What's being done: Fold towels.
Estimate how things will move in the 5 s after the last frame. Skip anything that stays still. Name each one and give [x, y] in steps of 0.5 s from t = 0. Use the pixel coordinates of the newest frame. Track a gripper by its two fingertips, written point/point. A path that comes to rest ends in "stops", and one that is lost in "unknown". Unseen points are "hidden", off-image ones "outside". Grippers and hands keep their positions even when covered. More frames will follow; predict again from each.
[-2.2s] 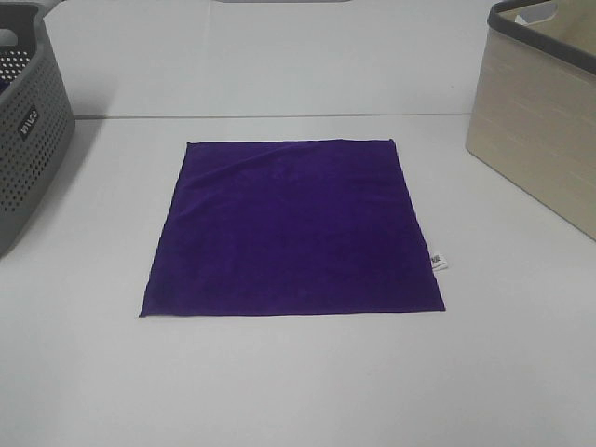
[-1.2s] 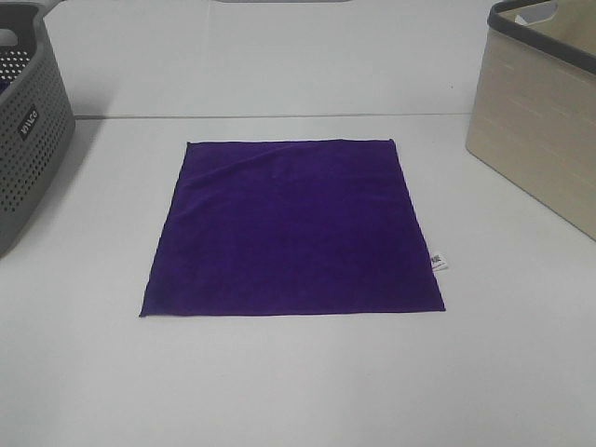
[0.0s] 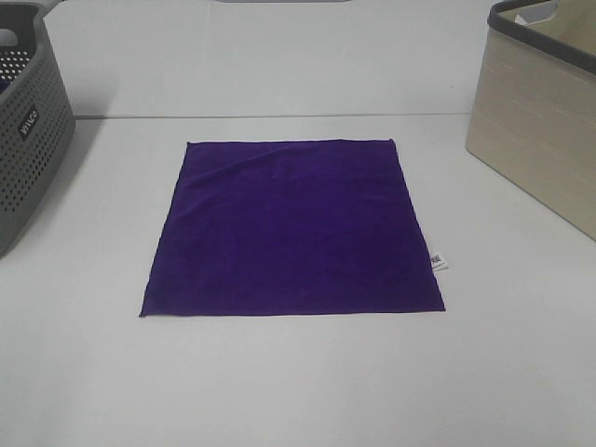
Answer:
left gripper: outside outside outside outside [32, 250]/[0, 265] [72, 257]/[19, 274] [129, 276]/[56, 291] [154, 289]/[85, 302] [165, 287]/[106, 301] [184, 292]/[149, 301] [203, 298]/[191, 302]
right gripper: outside outside outside outside [498, 178]/[570, 200] [476, 190]/[542, 212] [451, 225]/[510, 249] [442, 256]/[500, 285] [430, 261]/[478, 290] [413, 275]/[442, 292] [397, 288]/[407, 294]

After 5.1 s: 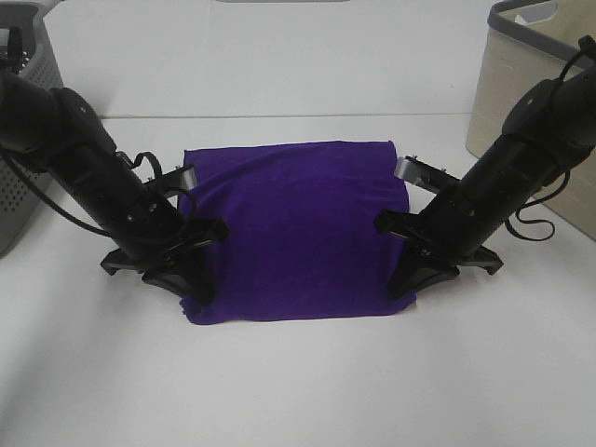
purple towel: [295, 232] [293, 196] [290, 162] [284, 148] [284, 170] [285, 174] [285, 174] [286, 173] [289, 173] [301, 173] [248, 159]
left gripper: [208, 299]/[202, 302] [200, 217]/[195, 220] [195, 145]/[189, 148] [198, 116]/[192, 119] [212, 151]/[206, 154] [220, 167]/[197, 168] [210, 168]/[174, 176] [198, 169]/[150, 182] [235, 166]/[184, 177] [223, 179]/[214, 182] [178, 122]/[172, 125]
right gripper: [392, 291]/[398, 294] [392, 200]/[398, 202] [386, 125]/[392, 128] [373, 107]/[379, 110] [372, 152]/[377, 155] [366, 167]/[401, 162] [375, 143]/[417, 138] [385, 117]/[434, 112] [386, 118]/[435, 114] [389, 130]/[439, 127] [397, 128]/[447, 126]

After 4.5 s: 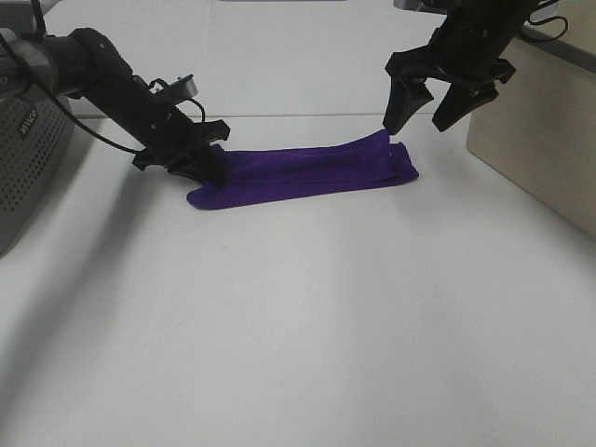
purple towel: [302, 173] [244, 157] [261, 160] [282, 164] [292, 166] [292, 166] [293, 166] [295, 166] stops
left gripper: [223, 180]/[216, 183] [175, 118]/[169, 120] [239, 113]/[220, 119] [311, 111]/[279, 122] [313, 99]/[273, 106] [228, 88]/[183, 87] [160, 91]/[111, 85] [160, 91]/[110, 86] [159, 92]/[110, 86] [159, 92]/[110, 87] outside
right gripper: [389, 131]/[440, 128] [397, 128]/[447, 126] [398, 110]/[449, 109] [398, 92]/[451, 92] [396, 81]/[447, 83] [359, 90]/[404, 87] [314, 112]/[348, 105] [312, 135]/[335, 131] [309, 158]/[322, 158] [308, 170]/[315, 172] outside

